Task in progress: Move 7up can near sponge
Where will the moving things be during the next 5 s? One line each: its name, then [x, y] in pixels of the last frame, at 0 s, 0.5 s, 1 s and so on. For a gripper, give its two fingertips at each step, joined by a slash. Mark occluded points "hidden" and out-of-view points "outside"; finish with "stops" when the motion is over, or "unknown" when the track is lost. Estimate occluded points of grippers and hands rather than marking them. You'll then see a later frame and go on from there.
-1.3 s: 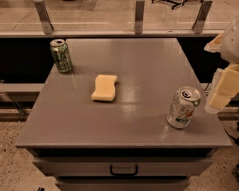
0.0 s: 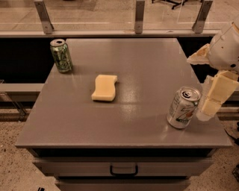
silver 7up can: [183, 107] [183, 107] [183, 107] [183, 111] [183, 115] [180, 110] [175, 95] [154, 80] [135, 73] [132, 75] [128, 77]
robot gripper: [188, 61]/[201, 118] [180, 74]/[194, 126] [175, 86]/[187, 131] [174, 94]/[181, 123] [173, 99]/[178, 122] [171, 94]/[176, 116] [166, 81]/[171, 103] [145, 66]/[150, 87] [126, 60]/[131, 80] [122, 62]/[128, 82] [119, 65]/[124, 83]

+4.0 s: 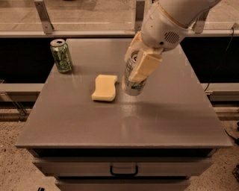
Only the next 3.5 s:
silver 7up can: [135, 73] [132, 75] [128, 77] [125, 80] [124, 83] [123, 86] stops
robot gripper: [126, 60]/[131, 80] [122, 62]/[128, 82] [119, 65]/[124, 83] [116, 68]/[122, 85] [114, 70]/[121, 89] [112, 72]/[120, 92] [109, 68]/[124, 100] [113, 58]/[132, 99]

